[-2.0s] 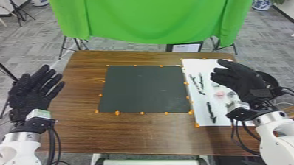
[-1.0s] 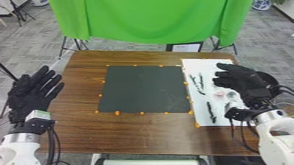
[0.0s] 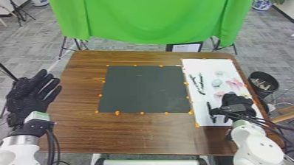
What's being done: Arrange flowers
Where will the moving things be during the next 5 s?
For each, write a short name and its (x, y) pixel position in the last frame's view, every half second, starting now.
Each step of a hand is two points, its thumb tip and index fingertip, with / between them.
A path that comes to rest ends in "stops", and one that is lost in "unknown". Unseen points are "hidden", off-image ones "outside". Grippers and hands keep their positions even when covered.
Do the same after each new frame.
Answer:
short leafy green sprig: (211, 112) (211, 112) (212, 112) (213, 112) (213, 112) (203, 103) (163, 82) hidden hidden hidden (123, 102)
left hand: (24, 79)/(45, 71) (25, 78)/(45, 70) (26, 79)/(46, 71) (27, 79)/(47, 71) (27, 79)/(47, 71) (19, 80)/(40, 71) (0, 85)/(14, 77) (0, 86)/(12, 77) (3, 85)/(25, 77) (9, 86)/(30, 78) (9, 87)/(30, 79)
right hand: (210, 113)/(224, 108) (204, 120)/(217, 115) (207, 118)/(215, 115) (212, 117)/(216, 114) (213, 118)/(217, 114) (203, 108)/(207, 105) (163, 88)/(167, 85) (128, 93)/(132, 90) (118, 107)/(122, 103) (121, 108)/(125, 104) (122, 107)/(126, 103)

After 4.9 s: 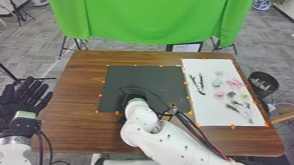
branched sprig with yellow-green buds: (240, 111) (240, 111) (240, 111) (240, 111) (240, 111) hidden (240, 111) (241, 111) (241, 105) (220, 84) (163, 81)
left hand: (10, 86)/(31, 78) (6, 91)/(28, 82) (9, 91)/(30, 83) (12, 92)/(32, 84) (16, 90)/(37, 82) (21, 86)/(41, 78) (22, 86)/(42, 78) (23, 90)/(43, 81) (24, 91)/(45, 82) (26, 91)/(46, 82) (31, 90)/(51, 82)
right hand: (122, 108)/(126, 104) (122, 103)/(127, 100) (126, 106)/(131, 99) (125, 106)/(131, 98) (146, 96)/(155, 93) (203, 87)/(214, 91) (240, 101)/(250, 103) (242, 109)/(250, 110) (242, 107)/(248, 106) (216, 86)/(225, 90) (160, 81)/(168, 85)

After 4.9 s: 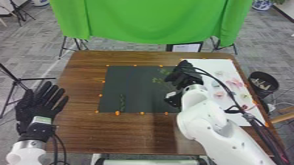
branched sprig with yellow-green buds: (167, 80) (144, 86) (142, 100) stops
left hand: (29, 91)/(49, 82) (38, 85)/(57, 79) (41, 84)/(60, 78) (40, 84)/(59, 78) (38, 85)/(57, 79) (34, 87)/(53, 80) (32, 88)/(52, 81) (33, 89)/(52, 82) (32, 90)/(52, 83) (37, 86)/(56, 79) (43, 80)/(61, 73)
right hand: (165, 80)/(174, 84) (139, 86)/(146, 88) (138, 102)/(145, 103) (137, 101)/(145, 103) (135, 99)/(144, 102) (138, 99)/(146, 101) (144, 106)/(148, 101) (144, 107)/(148, 102) (160, 95)/(166, 92) (187, 80)/(195, 82) (192, 86)/(198, 85)

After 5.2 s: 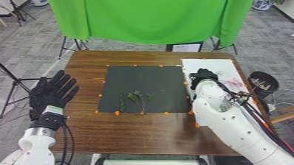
forked dark green sprig: (198, 84) (198, 84) (192, 82) (174, 89) (170, 99) stops
left hand: (44, 78)/(62, 71) (45, 80)/(63, 74) (45, 84)/(63, 77) (47, 85)/(64, 79) (48, 86)/(65, 79) (45, 86)/(63, 80) (42, 87)/(61, 80) (40, 88)/(59, 81) (39, 89)/(58, 82) (40, 89)/(59, 83) (44, 82)/(62, 76)
right hand: (192, 88)/(198, 86) (193, 88)/(197, 86) (188, 90)/(192, 87) (171, 100)/(176, 96) (164, 109)/(170, 104) (161, 109)/(170, 104) (159, 110)/(170, 104) (158, 108)/(171, 103) (161, 103)/(174, 100) (171, 92)/(183, 95) (210, 92)/(216, 94)

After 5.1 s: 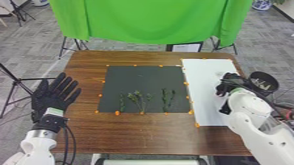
small pink flower: (220, 95) hidden (210, 84) (148, 82) hidden hidden hidden hidden hidden (114, 102) (114, 102)
small blue-grey flower: hidden hidden hidden (232, 94) (232, 94) (232, 94) (232, 94) (232, 94) (232, 94) (232, 94) (225, 92)
left hand: (45, 80)/(63, 74) (45, 81)/(63, 74) (42, 82)/(60, 75) (39, 85)/(58, 78) (44, 83)/(62, 77) (50, 80)/(68, 74) (48, 80)/(67, 74) (45, 81)/(64, 74) (42, 82)/(61, 75) (39, 83)/(57, 75) (38, 84)/(56, 76)
right hand: (217, 93)/(222, 94) (217, 100)/(220, 95) (210, 90)/(213, 86) (149, 86)/(151, 82) (123, 94)/(124, 88) (110, 104)/(109, 97) (111, 104)/(110, 96) (134, 103)/(135, 96) (172, 100)/(177, 95) (211, 97)/(219, 94) (221, 94)/(228, 91)

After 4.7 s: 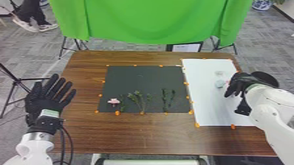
small blue-grey flower: (232, 94) (220, 91) (209, 87) (179, 83) (122, 79) hidden hidden hidden (127, 90) stops
left hand: (38, 83)/(56, 75) (37, 84)/(56, 76) (36, 85)/(55, 77) (39, 84)/(57, 77) (45, 80)/(63, 73) (48, 78)/(67, 72) (47, 77)/(66, 71) (47, 78)/(64, 72) (45, 80)/(62, 73) stops
right hand: (226, 96)/(236, 94) (217, 93)/(223, 90) (208, 89)/(210, 85) (180, 86)/(179, 81) (124, 81)/(121, 77) (125, 89)/(122, 84) (126, 92)/(124, 87) (126, 91)/(124, 84) (128, 84)/(129, 75) (183, 64)/(192, 65) (208, 80)/(217, 79)

